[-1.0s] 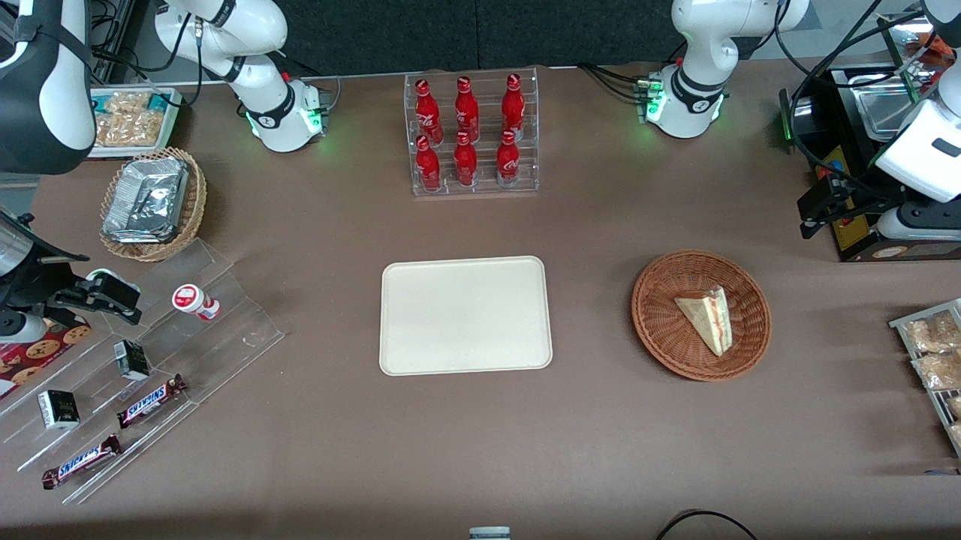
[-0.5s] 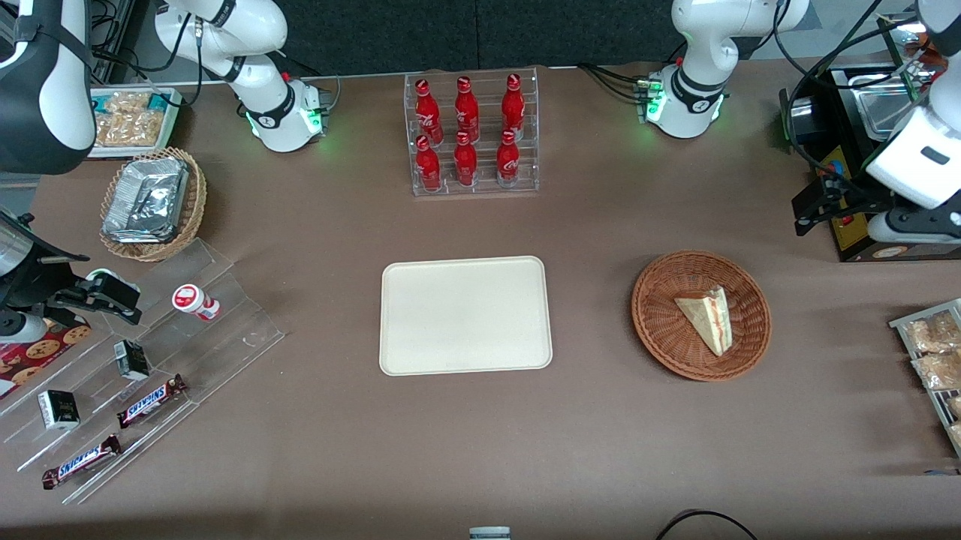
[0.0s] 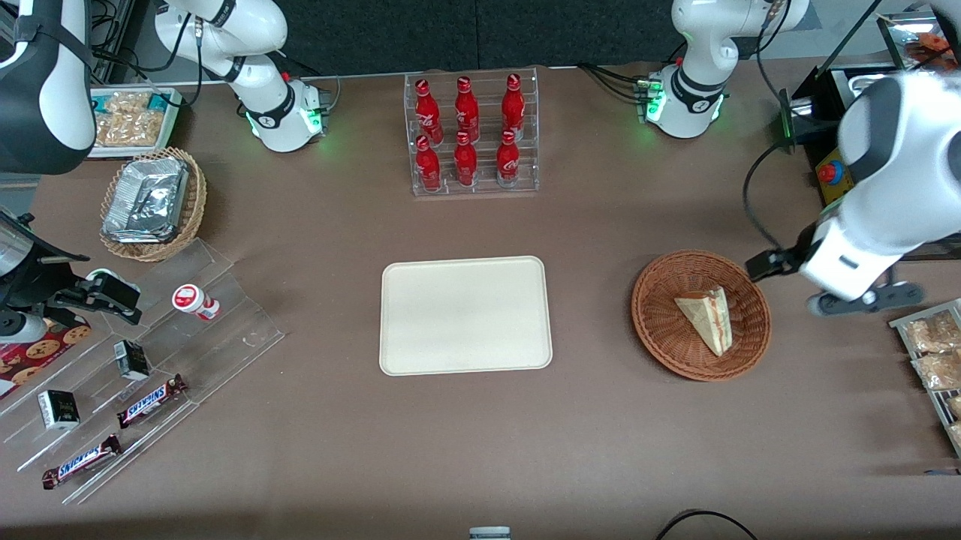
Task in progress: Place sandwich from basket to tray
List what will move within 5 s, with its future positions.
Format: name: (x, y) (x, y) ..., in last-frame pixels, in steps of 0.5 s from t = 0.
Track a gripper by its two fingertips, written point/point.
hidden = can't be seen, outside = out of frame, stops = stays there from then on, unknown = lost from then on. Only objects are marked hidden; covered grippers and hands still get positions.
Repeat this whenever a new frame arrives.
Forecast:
triangular sandwich: (707, 318) (707, 318) (710, 323) (712, 328) (715, 333) (621, 320) (535, 313) (475, 318) (466, 323) stops
gripper: (755, 276)/(810, 268) (717, 311)/(759, 293) (697, 321)/(732, 301) (694, 318)/(721, 302) (707, 324)/(720, 318) (629, 298)/(639, 296) (514, 283)/(524, 281) (468, 300)/(475, 299) (464, 311)/(471, 311) (452, 316)/(479, 315) (469, 320)/(515, 316)

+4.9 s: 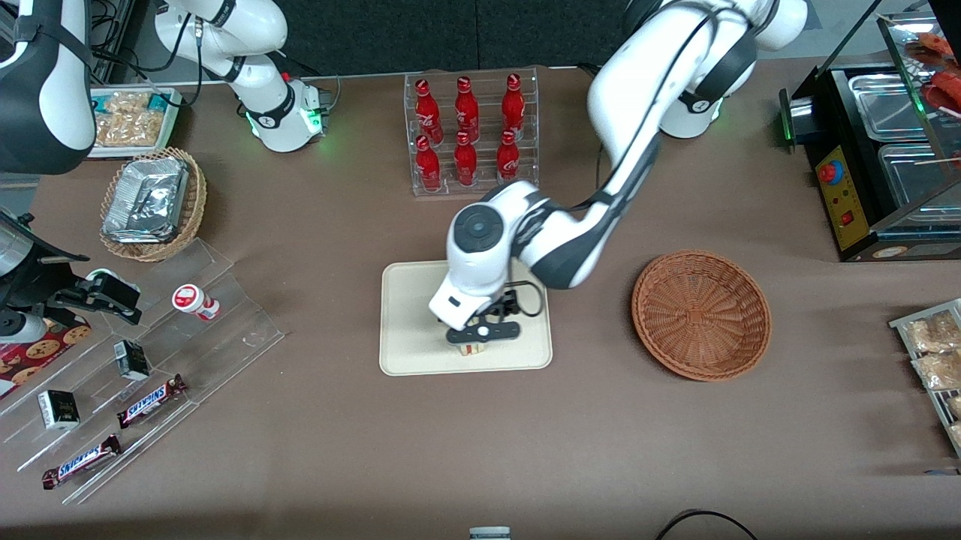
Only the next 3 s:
gripper: (456, 323)/(500, 318) (543, 303)/(593, 298) (673, 257)/(727, 258) (757, 203)/(819, 205) (771, 197)/(836, 198) (769, 202)/(833, 204) (788, 201)/(853, 202)

